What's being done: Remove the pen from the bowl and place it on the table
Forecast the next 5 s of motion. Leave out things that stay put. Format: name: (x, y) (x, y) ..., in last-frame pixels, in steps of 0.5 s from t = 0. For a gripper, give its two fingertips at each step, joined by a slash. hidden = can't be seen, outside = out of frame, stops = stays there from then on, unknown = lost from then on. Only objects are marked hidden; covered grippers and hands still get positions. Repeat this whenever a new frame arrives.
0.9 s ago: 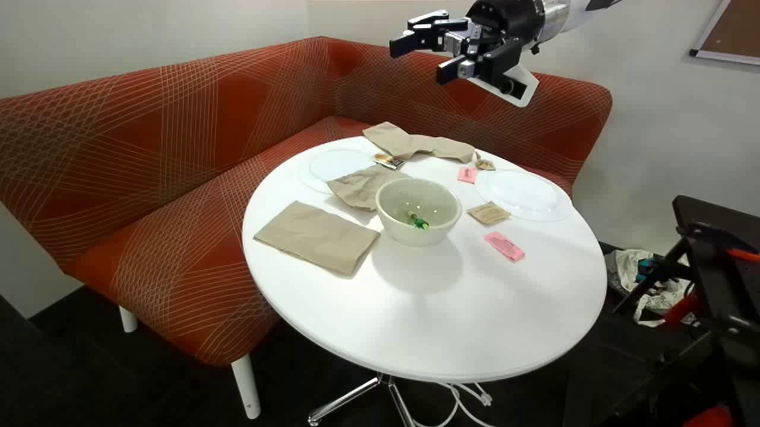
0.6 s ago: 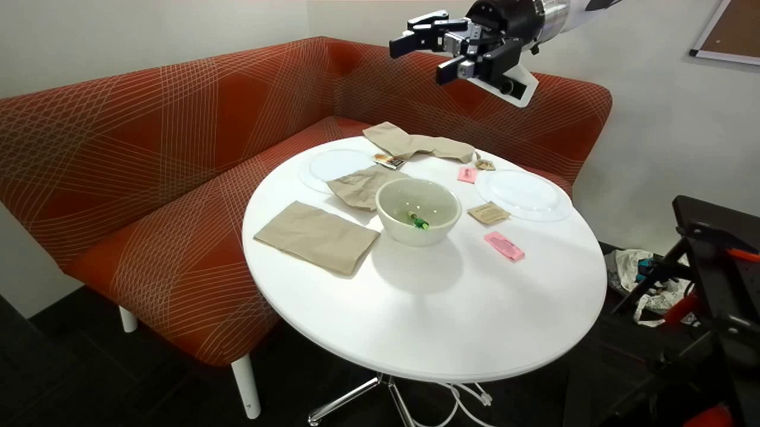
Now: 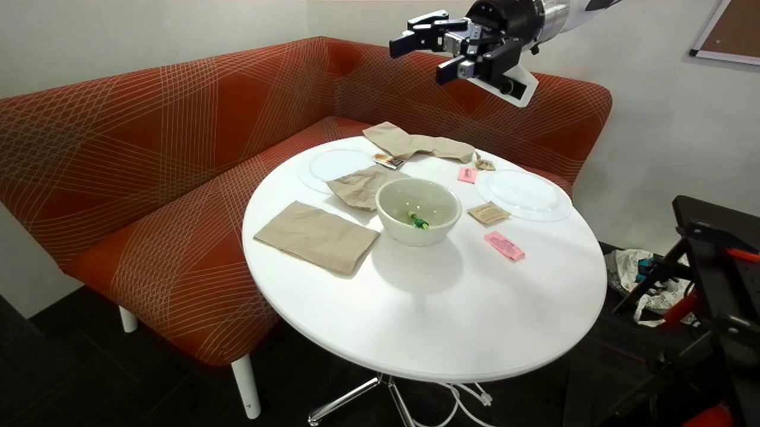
green pen: (418, 221) (418, 221) (418, 221) (418, 221) (418, 221) (418, 221) (418, 221) (418, 221) (409, 219) (402, 207) (409, 173)
gripper: (395, 54)/(437, 81) (397, 61)/(444, 89) (389, 96)/(440, 128) (388, 150)/(441, 177) (400, 166)/(454, 187) (404, 181)/(448, 197) (404, 195)/(445, 208) (397, 204)/(433, 216) (395, 217)/(416, 224) (400, 216)/(406, 218) (405, 175)/(411, 178)

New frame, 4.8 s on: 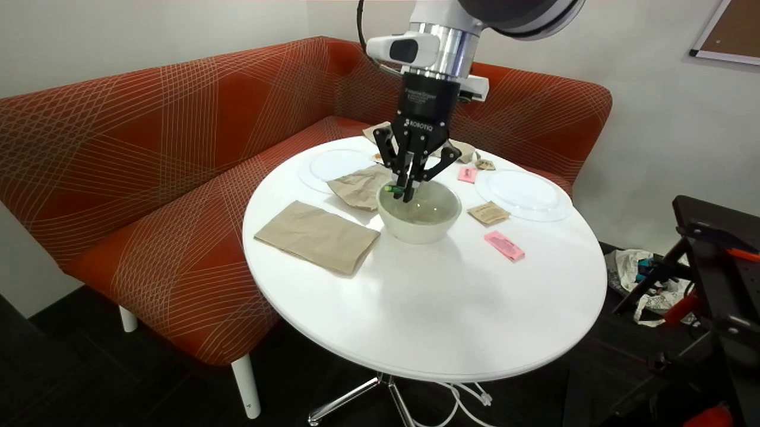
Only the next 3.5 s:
green pen: (400, 193) (423, 144) (443, 119) (447, 129) (433, 141) (425, 153) (428, 164) (430, 171)
gripper: (401, 196)/(407, 198) (415, 141)/(421, 145) (444, 124)/(448, 127) (447, 137)/(451, 140) (437, 140)/(441, 143) (424, 162)/(428, 164) (418, 150)/(436, 161) (431, 101)/(464, 126)

